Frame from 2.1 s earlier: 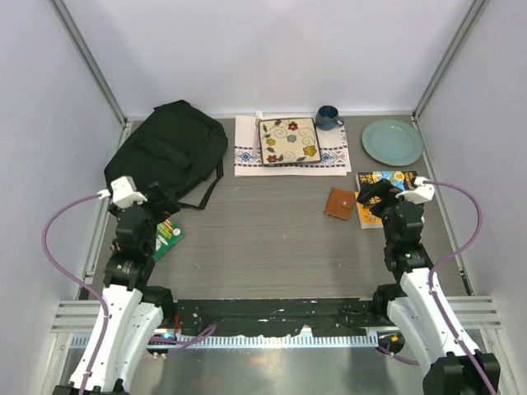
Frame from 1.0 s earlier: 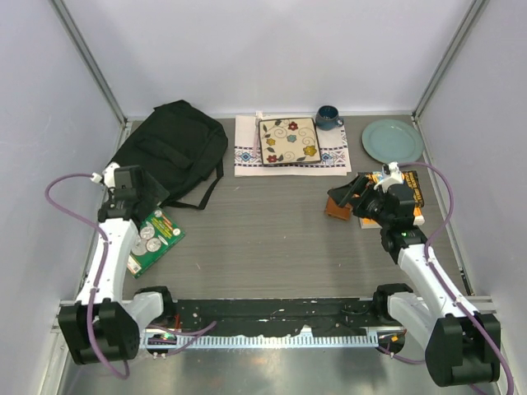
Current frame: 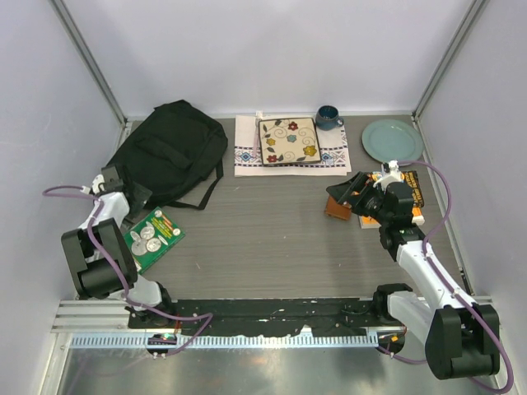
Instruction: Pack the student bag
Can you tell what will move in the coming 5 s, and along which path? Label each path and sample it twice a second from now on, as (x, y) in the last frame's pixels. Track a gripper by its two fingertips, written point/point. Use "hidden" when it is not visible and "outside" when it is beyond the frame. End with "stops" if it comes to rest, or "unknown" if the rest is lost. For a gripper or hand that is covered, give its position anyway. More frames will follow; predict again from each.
black backpack: (167, 154) (167, 154) (167, 154) (167, 154) (167, 153) (169, 144) (190, 164) (202, 182) (204, 189) (206, 191) (226, 196)
robot's left gripper: (132, 222)/(145, 201) (137, 220)/(148, 201) (134, 213)/(143, 188) (136, 212)/(144, 187) (143, 199)/(143, 198) (134, 152)/(134, 152) (156, 176)/(156, 176) (171, 201)/(171, 201) (179, 215)/(180, 215) (186, 216)/(186, 216) (189, 222)/(196, 215)
robot's right gripper: (329, 188)/(346, 197) (329, 189)/(346, 198) (328, 190)/(345, 200) (325, 187)/(339, 198) (325, 185)/(338, 195) (324, 186)/(338, 196) (309, 189)/(318, 202) (277, 198)/(284, 213) (255, 189)/(264, 204) (243, 197)/(258, 210) (263, 204)/(264, 204)

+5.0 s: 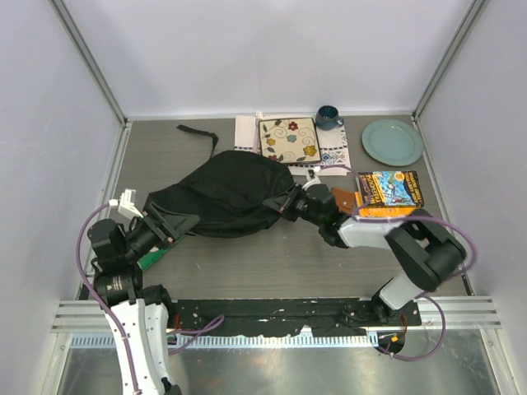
black backpack: (226, 196) (258, 217) (270, 223) (273, 217) (278, 214) (284, 216) stops
robot's left gripper: (189, 223)/(197, 215) (178, 219)/(193, 210) (182, 232)/(195, 219) (209, 249)/(229, 240) (249, 245)/(273, 242) (265, 247)/(286, 243) (268, 252)/(287, 248) (272, 258)/(287, 255) (275, 257)/(284, 255) (284, 255)/(286, 255) (282, 255)/(282, 255)
robot's right gripper: (264, 203)/(265, 204) (303, 227)/(303, 228) (311, 228)/(311, 228) (307, 226)/(307, 226) (312, 220)/(313, 221) (312, 229)/(323, 233) (307, 242)/(323, 251) (307, 252)/(313, 257) (309, 253)/(310, 254) stops

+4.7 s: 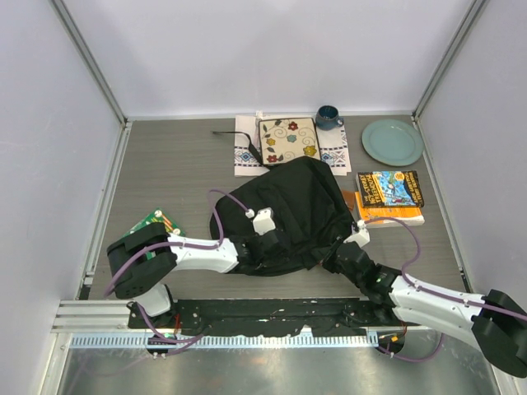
black backpack: (284, 219) (285, 220) (271, 217) (257, 214) (248, 215) (249, 217) (249, 217) (253, 216) (258, 216) (262, 217) (262, 219)
robot's left gripper: (285, 255)/(285, 255) (266, 256)/(266, 256) (235, 260)/(235, 260) (243, 271)/(243, 271) (258, 272)/(258, 272) (254, 263)/(254, 263) (255, 262)/(255, 262) (256, 262)/(256, 262) (240, 264)/(240, 264) (237, 267)/(237, 267) (246, 268)/(246, 268)
robot's right gripper: (311, 252)/(313, 252) (313, 251)/(314, 252) (312, 245)/(314, 245) (300, 231)/(301, 231) (293, 205)/(311, 202) (301, 229)/(320, 234) (276, 250)/(292, 257) (278, 253)/(281, 254) (297, 233)/(297, 233) (295, 240)/(309, 248) (300, 244)/(313, 255)

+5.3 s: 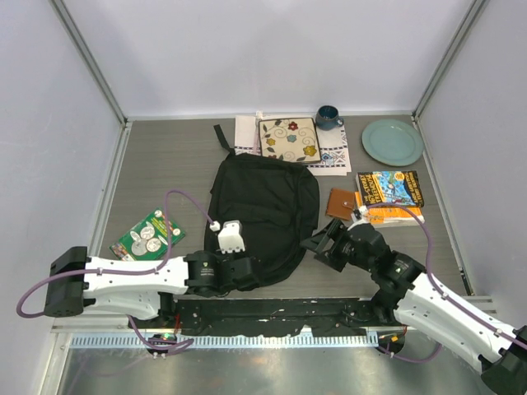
black backpack: (262, 219) (265, 220) (268, 219) (269, 217) (263, 214) (247, 208) stops
robot's left gripper: (250, 266)/(250, 266) (252, 260)/(252, 260) (264, 259)/(264, 259) (228, 268)/(228, 268) (229, 272)/(229, 272) (242, 272)/(242, 272) (249, 268)/(249, 268) (251, 267)/(251, 267) stops
robot's right gripper: (302, 244)/(315, 256) (292, 249)/(303, 265) (281, 259)/(284, 263) (290, 253)/(292, 254) (286, 244)/(287, 244) (284, 231)/(288, 230) (296, 232)/(314, 238) (277, 253)/(292, 263) (266, 248)/(280, 263) (259, 254)/(274, 267) (274, 259)/(274, 259)

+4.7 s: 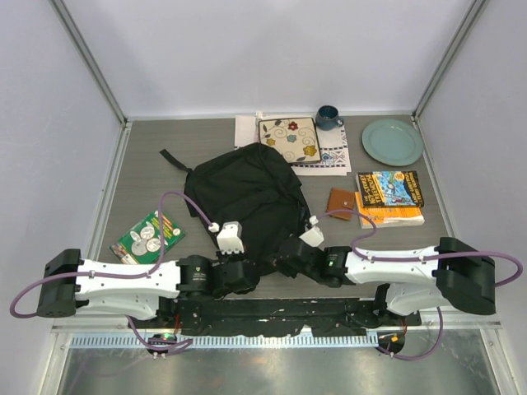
robot's left gripper: (254, 264)/(254, 264) (234, 256)/(234, 256) (204, 235)/(204, 235) (190, 242)/(214, 233) (178, 239)/(206, 227) (189, 233)/(218, 223) (214, 226)/(243, 219) (193, 221)/(222, 211) (123, 242)/(143, 216) (123, 262)/(131, 233) (117, 276)/(125, 248)
robot's right gripper: (267, 259)/(268, 259) (282, 259)/(283, 260) (285, 261)/(286, 261) (277, 262)/(277, 262) (261, 261)/(274, 266) (309, 228)/(331, 236) (335, 227)/(363, 236) (316, 225)/(343, 231) (229, 213)/(253, 208) (187, 213)/(207, 206) (172, 212)/(190, 203)

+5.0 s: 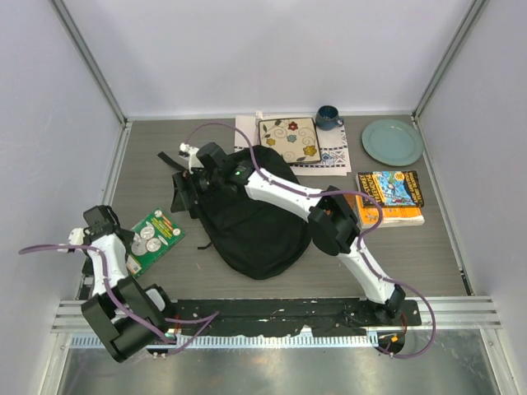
green book: (148, 241) (151, 238) (157, 229) (161, 224) (161, 222) (162, 222) (171, 215) (187, 201) (216, 213) (237, 238) (237, 237)
robot's left gripper: (118, 276)/(126, 248) (123, 262)/(130, 239) (131, 252)/(134, 241) (135, 244)/(135, 243) (135, 242)/(135, 242) (136, 241)/(136, 240) (121, 240)/(133, 214) (122, 212)/(135, 185) (166, 225)/(173, 202) (195, 253)/(206, 232) (204, 266)/(214, 244)
robot's right gripper: (172, 212)/(190, 204) (168, 220)/(184, 211) (167, 220)/(180, 214) (177, 211)/(181, 210) (172, 212)/(179, 209) (178, 214)/(181, 212) (176, 221)/(178, 221) (185, 191)/(187, 190) (251, 222)/(254, 222) (262, 237)/(264, 237) (264, 237)/(267, 237)

